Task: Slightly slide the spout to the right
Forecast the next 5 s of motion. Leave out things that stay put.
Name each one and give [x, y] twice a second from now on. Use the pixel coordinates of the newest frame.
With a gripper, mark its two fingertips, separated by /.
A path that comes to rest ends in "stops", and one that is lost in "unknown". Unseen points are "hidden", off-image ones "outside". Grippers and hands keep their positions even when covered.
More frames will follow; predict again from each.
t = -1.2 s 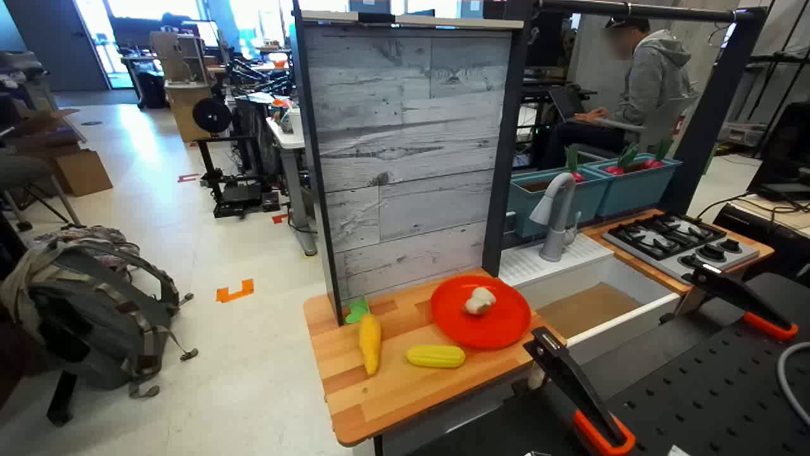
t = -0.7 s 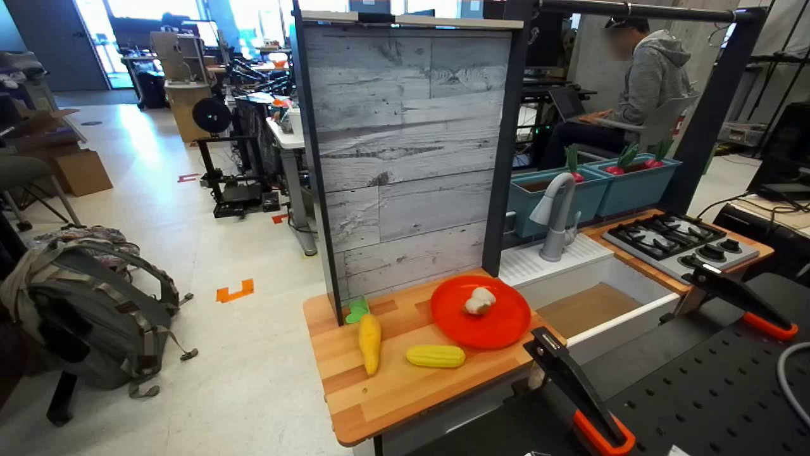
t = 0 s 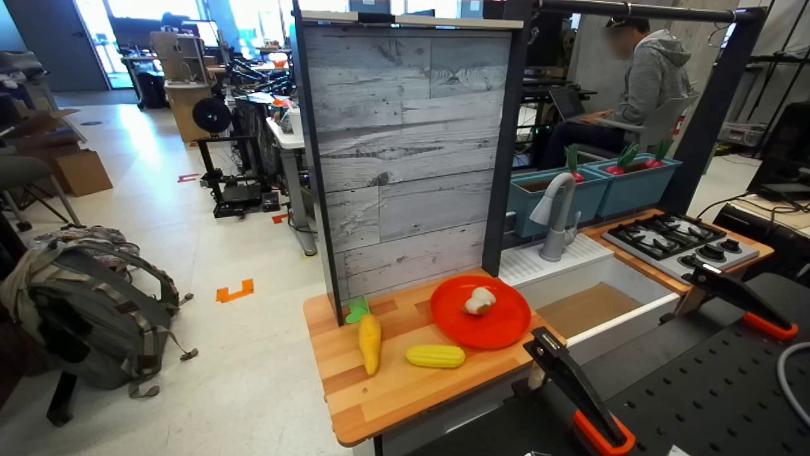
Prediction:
gripper: outside outside [595, 48]/[529, 30] [594, 101]/[537, 81] [589, 131]/[538, 113] [586, 149]/[538, 131] [590, 164]/[543, 150] [586, 181]/[540, 169] [581, 194]/[536, 183] [564, 196]/[544, 191] [558, 196]/[546, 193]

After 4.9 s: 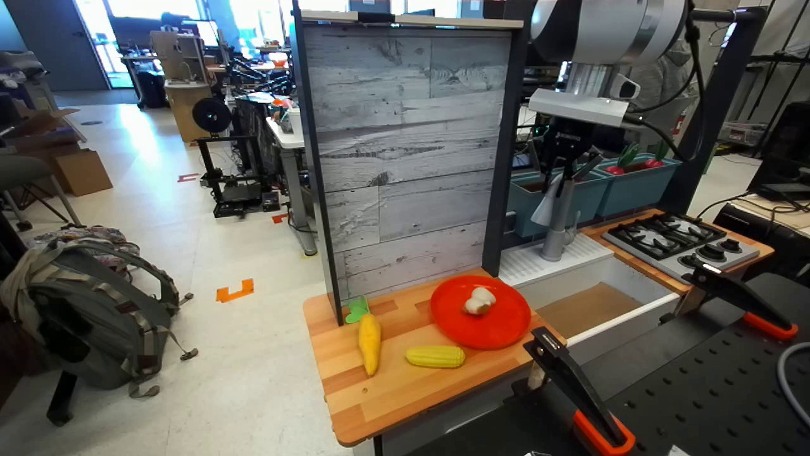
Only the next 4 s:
gray toy faucet spout: [553, 201] [557, 202] [562, 203] [566, 203] [570, 204] stops
gripper: [558, 196]/[546, 193] [562, 197]/[550, 195] [576, 199]/[564, 197] [581, 200]/[569, 197] [582, 200]/[570, 197] [606, 205]/[570, 198] [628, 205]/[577, 199] stops

